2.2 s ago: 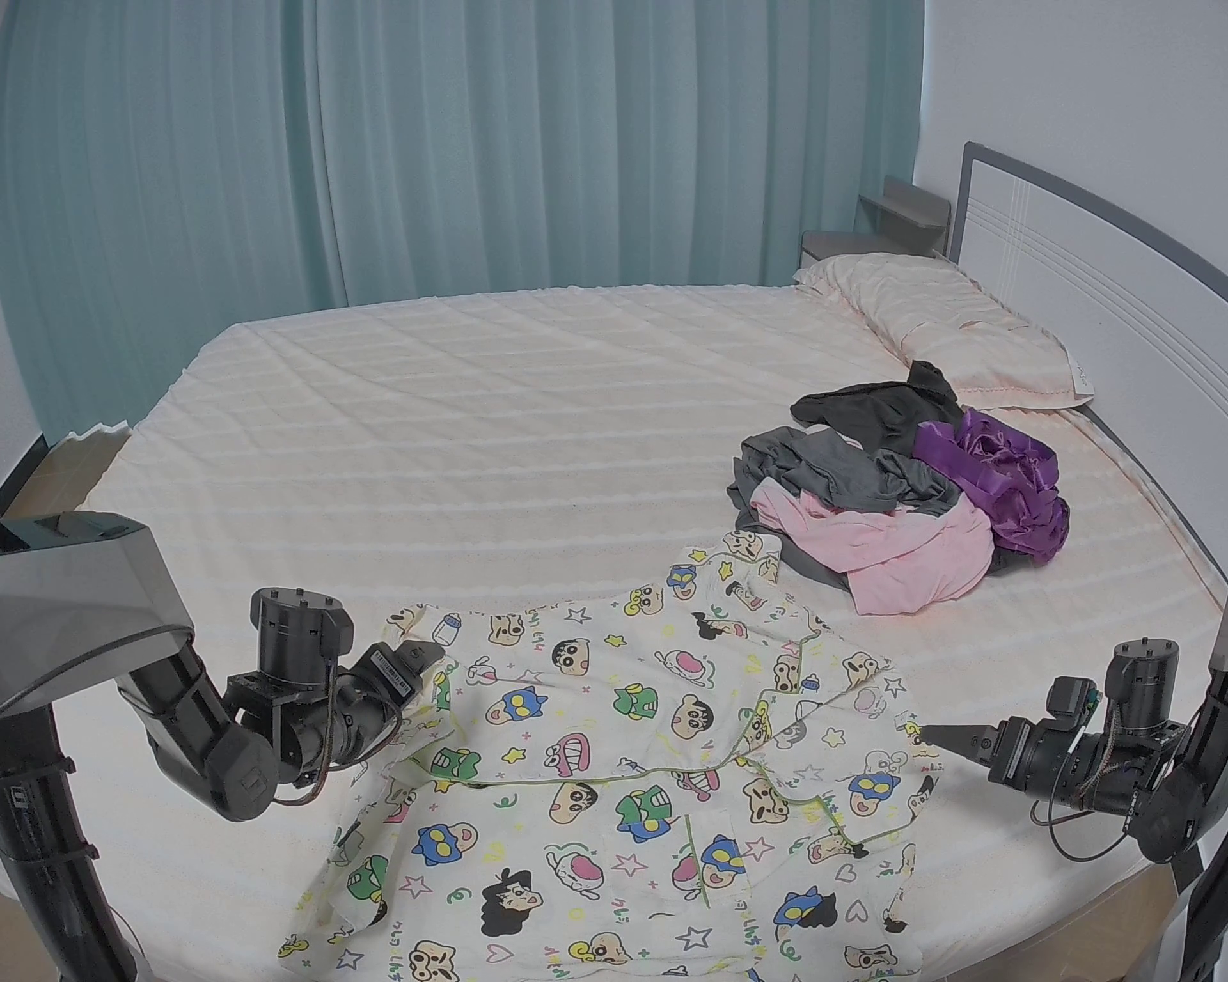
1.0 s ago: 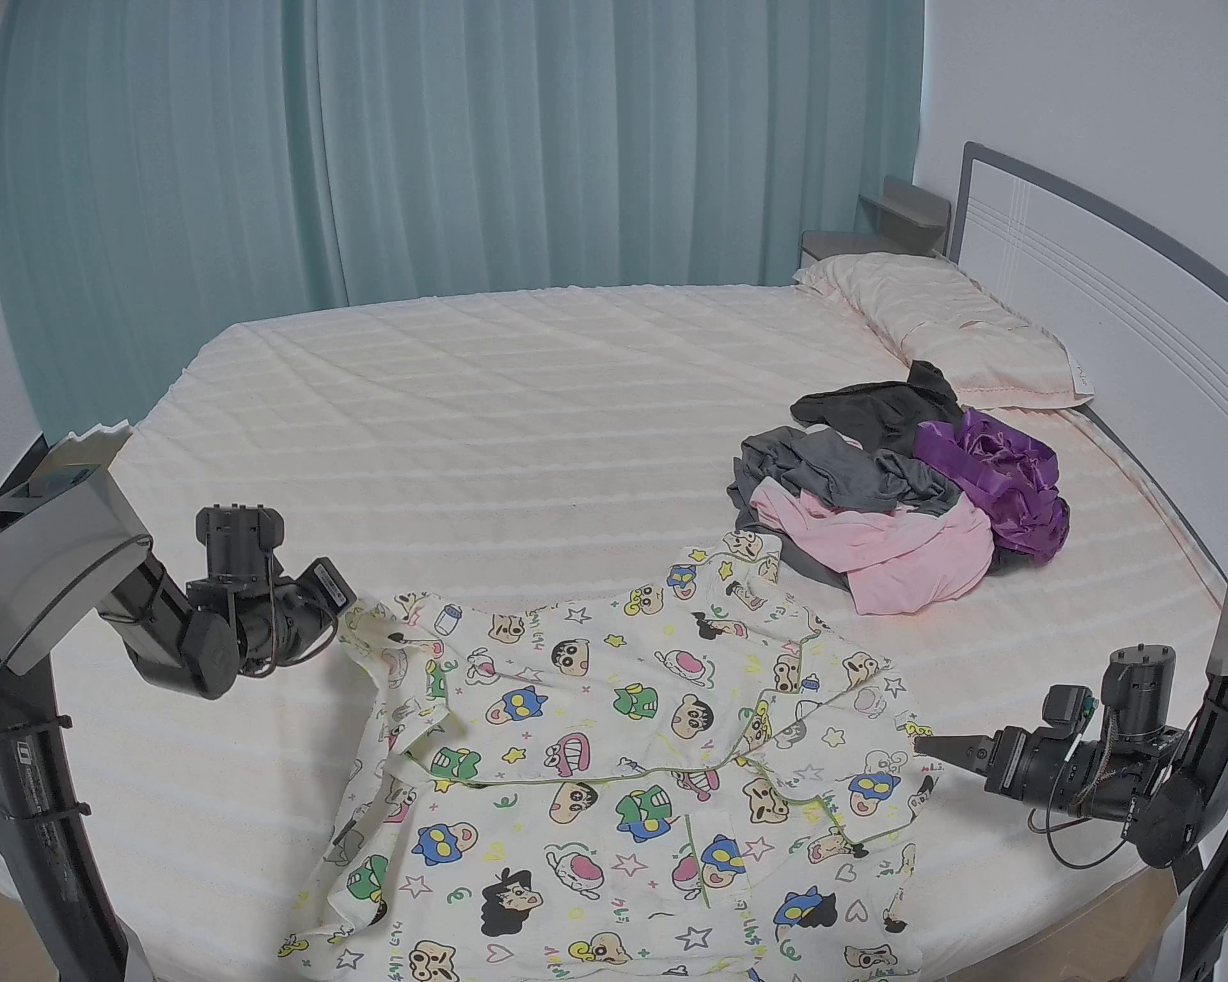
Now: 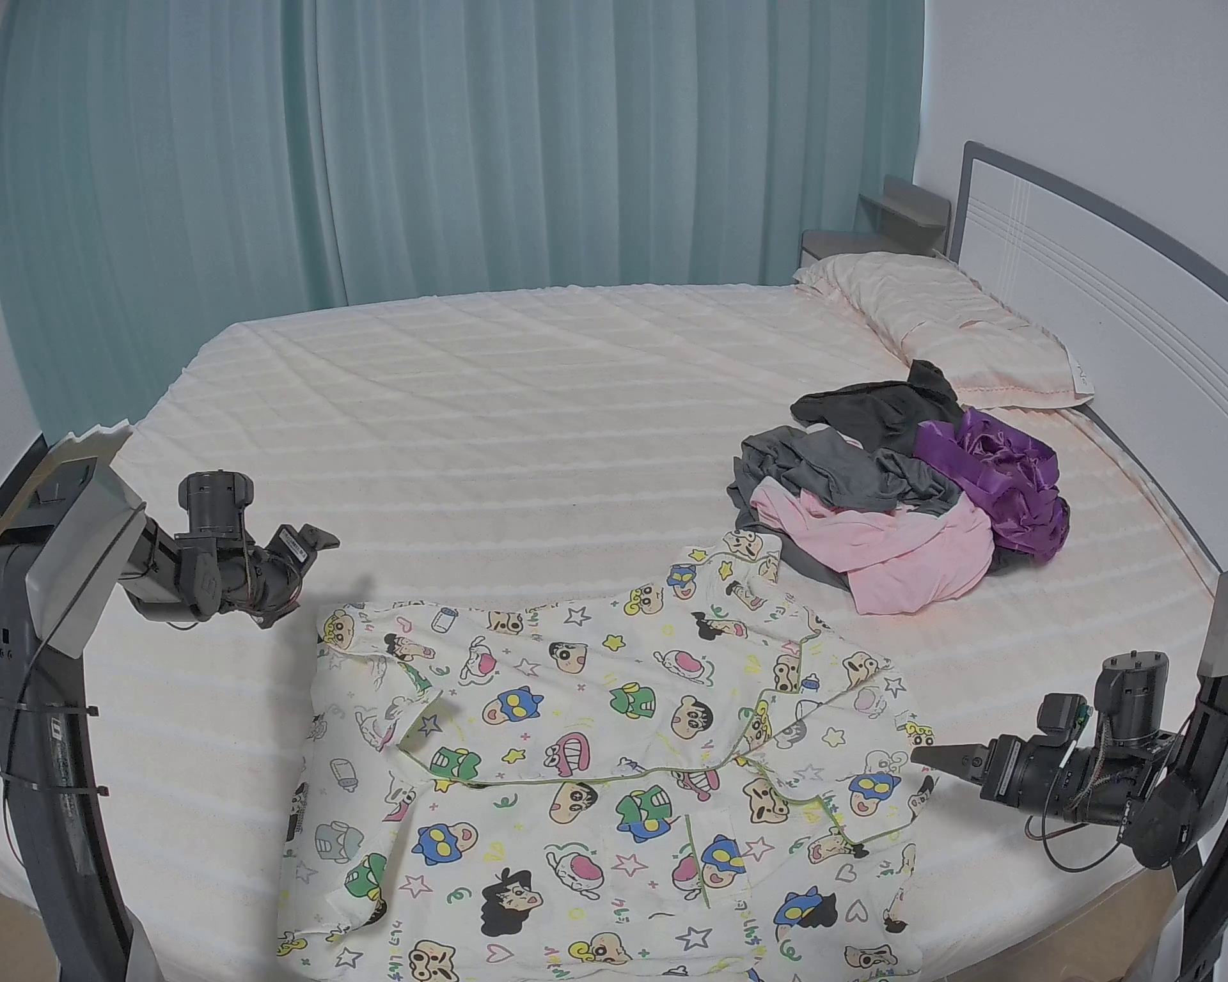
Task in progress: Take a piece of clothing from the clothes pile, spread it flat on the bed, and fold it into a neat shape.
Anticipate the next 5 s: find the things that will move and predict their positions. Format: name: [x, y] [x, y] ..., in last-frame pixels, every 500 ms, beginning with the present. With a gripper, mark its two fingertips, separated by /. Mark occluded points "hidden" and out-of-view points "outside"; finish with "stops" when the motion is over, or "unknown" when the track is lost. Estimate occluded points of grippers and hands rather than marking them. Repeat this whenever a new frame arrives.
robot's left gripper: [296, 603]/[336, 546] [337, 658]/[393, 600] [370, 674]/[453, 645] [390, 695]/[472, 689] [380, 704]/[385, 704] [310, 745]/[315, 744] [280, 765]/[318, 755] [240, 751]/[312, 713] [278, 628]/[338, 573] [302, 624]/[359, 585] [311, 627]/[366, 589]

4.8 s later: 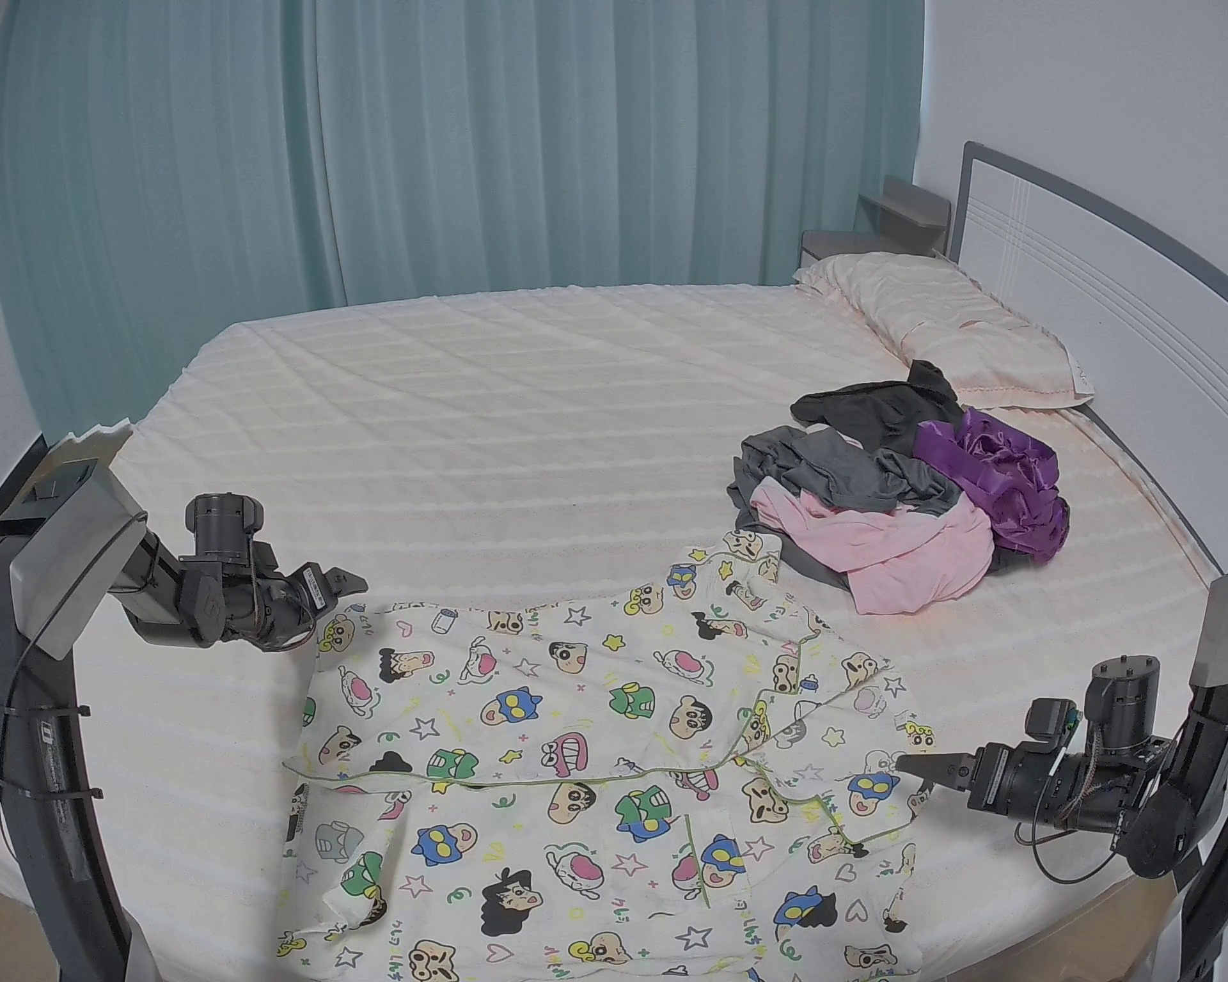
white cartoon-print pajama shirt: [608, 792] [607, 790] [605, 785] [604, 785] [604, 786] [604, 786] [606, 778] [608, 766] [611, 753] [615, 730] [618, 712]
robot's left gripper: [308, 626]/[364, 588] [335, 612]/[347, 603] [323, 574]/[326, 571] [317, 574]/[338, 556] [296, 604]/[344, 558] [276, 681]/[328, 630] [302, 799]/[356, 742] [302, 836]/[360, 784] [301, 844]/[359, 793] [303, 842]/[361, 790] [310, 776]/[373, 722]

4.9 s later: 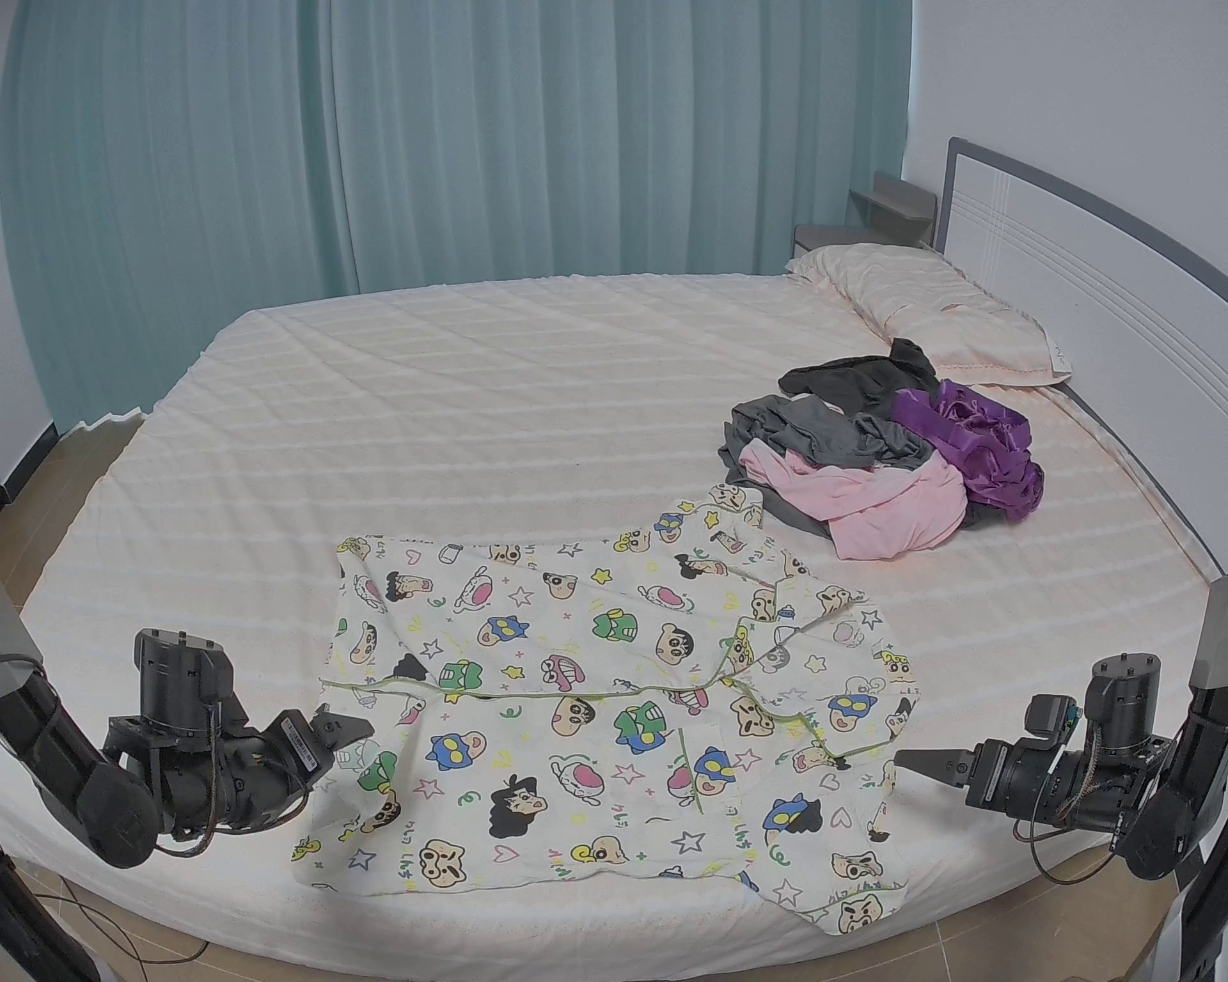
robot's left gripper: [310, 785]/[370, 730] [347, 776]/[415, 727] [410, 816]/[488, 774] [437, 852]/[518, 812] [432, 838]/[511, 790] [376, 840]/[436, 775] [381, 844]/[440, 782] [398, 836]/[434, 798] [404, 811]/[407, 808] [360, 761]/[363, 758] [318, 722]/[321, 720]

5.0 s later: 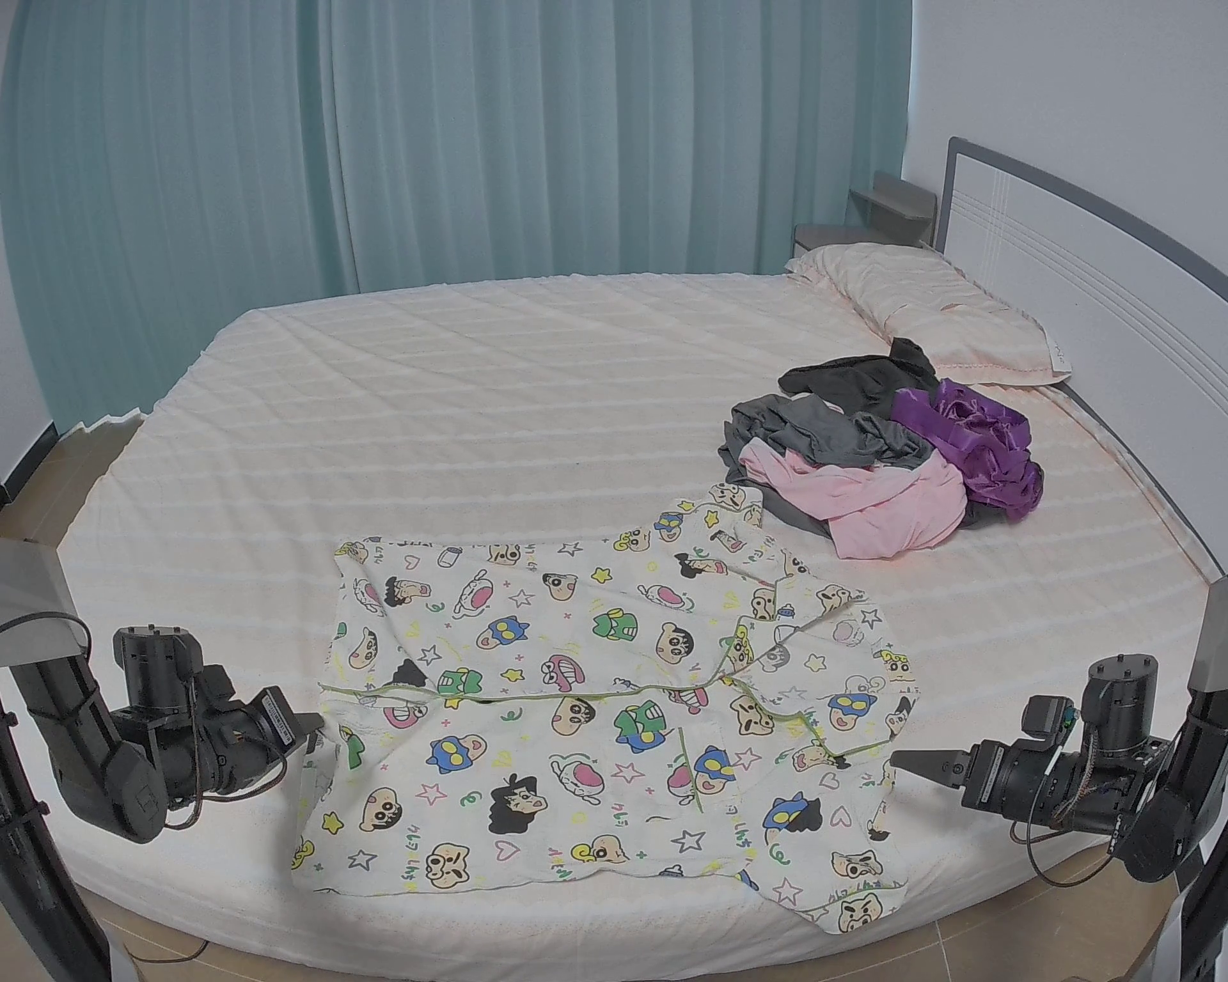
robot's left gripper: [318, 722]/[321, 720] [313, 708]/[316, 705] [274, 725]/[314, 682] [291, 722]/[330, 667] [323, 741]/[373, 691] [289, 734]/[339, 685] [287, 788]/[332, 738] [291, 796]/[336, 747] [312, 824]/[362, 778] [319, 838]/[369, 793] [320, 840]/[370, 795]
robot's right gripper: [896, 756]/[946, 772] [895, 758]/[945, 774] [893, 761]/[944, 777] [892, 763]/[943, 779] [890, 765]/[941, 781] [886, 797]/[940, 809] [867, 854]/[929, 837] [863, 845]/[866, 844] [867, 747]/[870, 747] [867, 707]/[918, 726] [849, 784]/[907, 807]

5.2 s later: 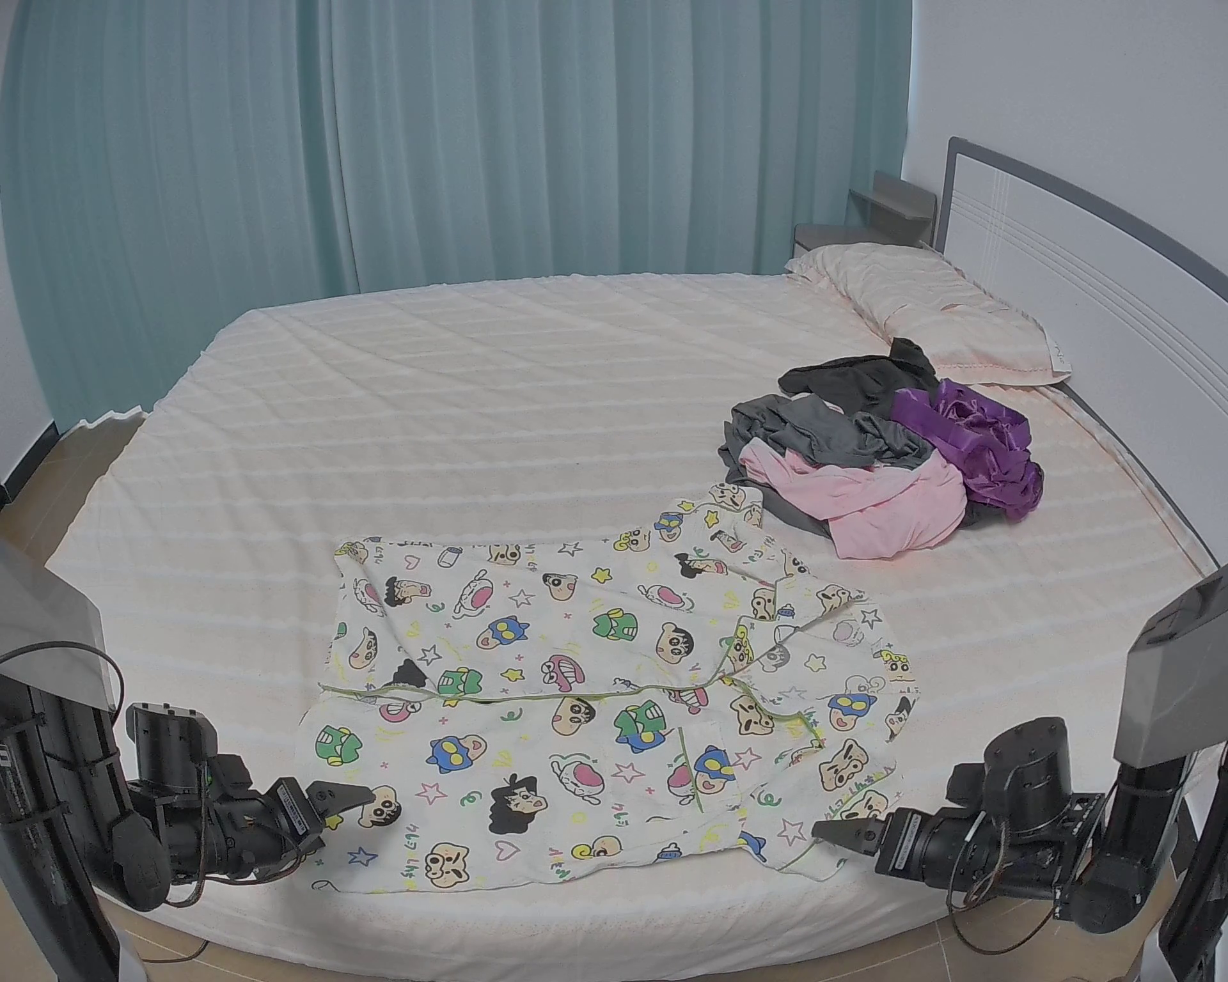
white cartoon-print pajama shirt: [608, 706] [608, 706] [608, 706] [608, 706] [612, 710] [612, 710] [612, 711] [612, 715] [612, 717] [612, 719] [604, 763]
robot's right gripper: [819, 826]/[884, 845] [795, 838]/[860, 860] [805, 841]/[843, 857] [830, 849]/[834, 850] [851, 875]/[855, 876] [864, 879]/[869, 880] [849, 851]/[854, 852] [824, 867]/[899, 871] [847, 831]/[935, 842] [870, 718]/[942, 753] [852, 676]/[923, 715]

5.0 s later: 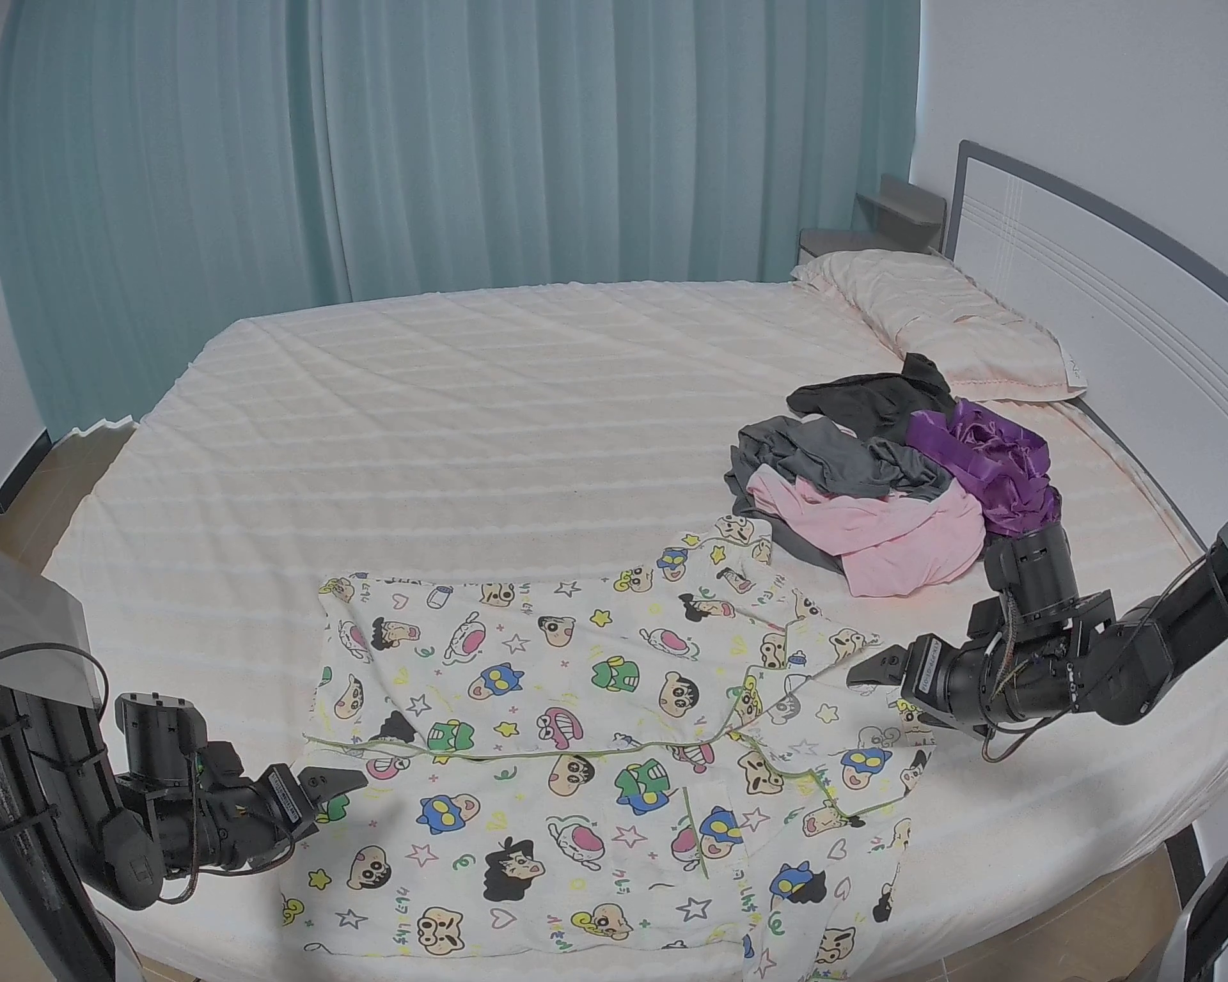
white cartoon-print pajama shirt: [604, 763] [611, 768] [624, 773] [654, 783] stops
robot's right gripper: [852, 676]/[923, 715] [844, 678]/[915, 715] [837, 653]/[906, 692] [837, 580]/[900, 611] [805, 572]/[864, 596] [804, 591]/[821, 598] [834, 567]/[837, 569] [820, 556]/[859, 578] [796, 515]/[848, 557] [793, 544]/[831, 573] [827, 523]/[830, 526]

